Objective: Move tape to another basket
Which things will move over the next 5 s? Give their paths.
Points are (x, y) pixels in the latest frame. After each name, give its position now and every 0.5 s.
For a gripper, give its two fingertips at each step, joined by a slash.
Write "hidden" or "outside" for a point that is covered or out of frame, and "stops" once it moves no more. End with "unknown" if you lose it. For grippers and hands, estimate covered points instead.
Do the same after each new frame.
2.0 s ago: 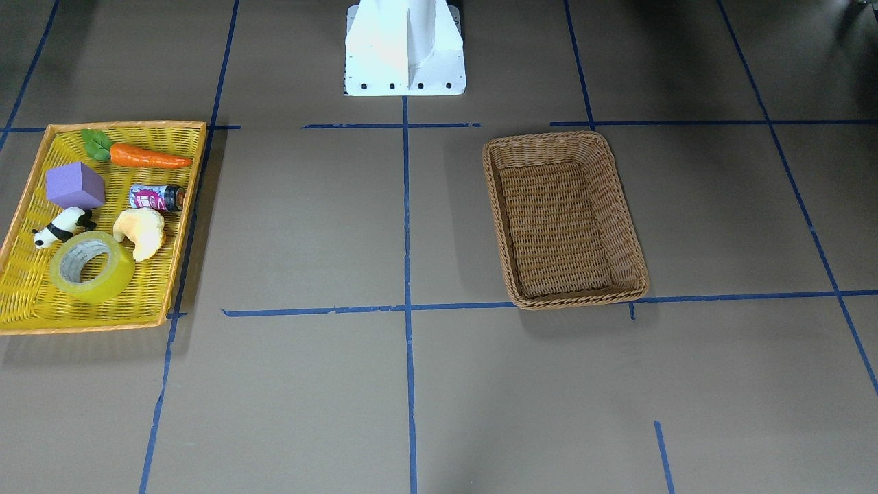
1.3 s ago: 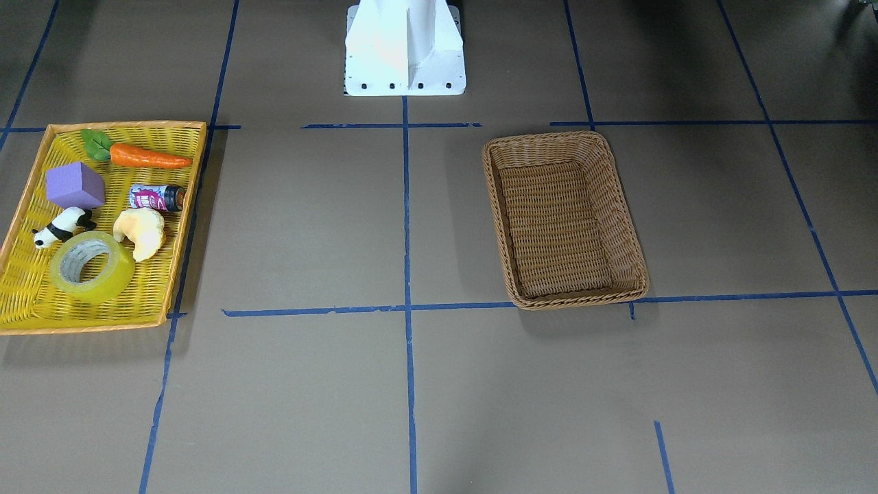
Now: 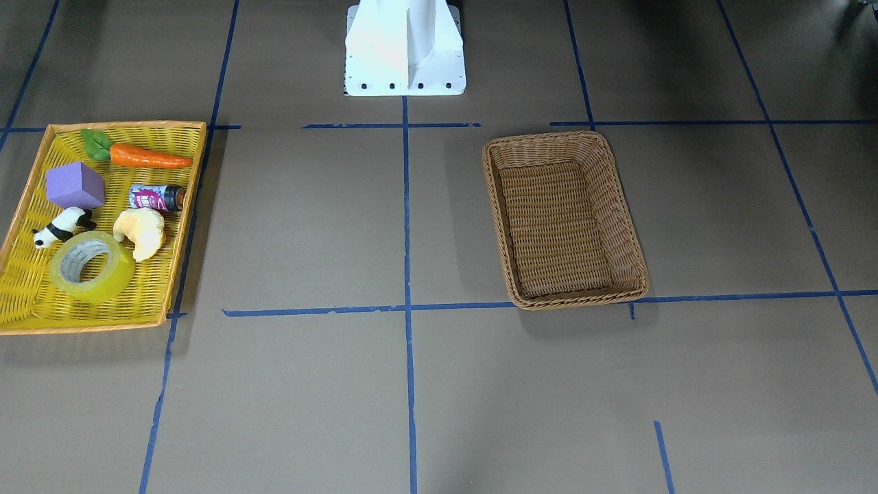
yellow tape roll: (92, 266) (92, 266) (92, 266) (92, 266) (92, 266) (92, 266) (91, 267) (91, 267) (113, 266) (147, 264) (191, 244)
robot's left gripper: outside outside outside outside outside outside outside outside outside outside outside/(873, 209)
robot's right gripper: outside outside outside (41, 256)/outside (80, 264)/(24, 274) (92, 265)/(39, 273) (93, 266)/(46, 273) (77, 272)/(65, 274) (57, 275)/(45, 277) (84, 276)/(72, 278) (189, 253)/(179, 255)

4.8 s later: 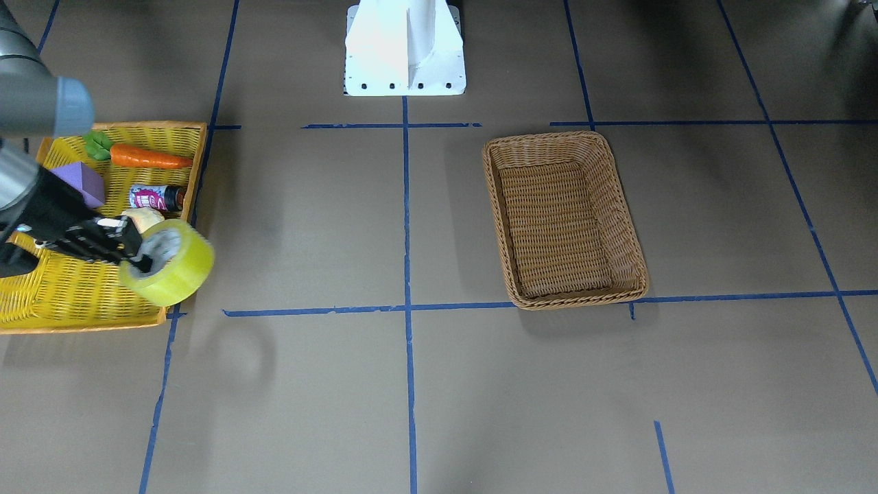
yellow tape roll: (167, 262) (224, 219) (281, 175) (337, 132) (362, 97) (383, 64) (405, 30) (413, 22) (419, 20) stops
robot's left gripper: outside (826, 205)/(779, 201) (653, 175)/(618, 169) (588, 127)/(565, 115) (546, 87)/(538, 65) (490, 51)/(485, 21) (456, 28)/outside (436, 18)/outside (433, 16)/outside stops
robot's right gripper: (151, 266)/(140, 267) (224, 234)/(215, 236) (275, 196)/(268, 199) (331, 144)/(327, 149) (352, 80)/(350, 87) (372, 45)/(370, 53) (398, 32)/(395, 40) (409, 28)/(407, 36) (416, 26)/(413, 33) stops

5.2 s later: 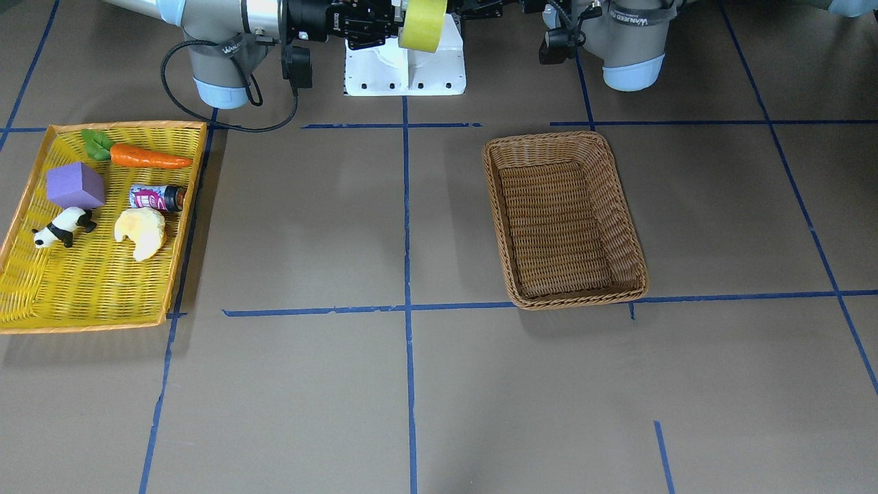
yellow tape roll: (423, 16) (435, 20) (455, 34) (477, 49) (501, 73) (531, 115) (561, 157) (575, 182) (575, 191) (567, 210) (556, 235)
robot's left gripper: (425, 12)/outside (416, 6)/outside outside (445, 13)/(443, 6) (483, 78)/(478, 74) (513, 135)/(506, 134) (542, 170)/(533, 170) (557, 187)/(547, 188) (558, 199)/(548, 200) (564, 203)/(541, 206) (595, 192)/(547, 199)
robot's right gripper: (417, 23)/(415, 31) (414, 11)/(406, 39) (410, 6)/(401, 40) (385, 40)/(377, 72) (299, 140)/(275, 159) (187, 216)/(149, 227) (69, 249)/(11, 263) outside outside outside outside

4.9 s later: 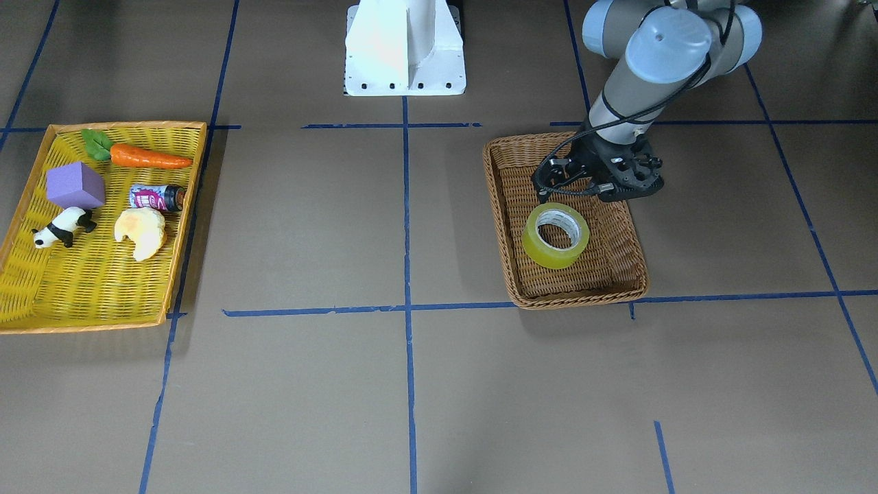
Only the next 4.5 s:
robot's left gripper: (589, 195)/(543, 202) (651, 176)/(596, 179) (743, 176)/(682, 176) outside/(816, 167) outside outside outside stops

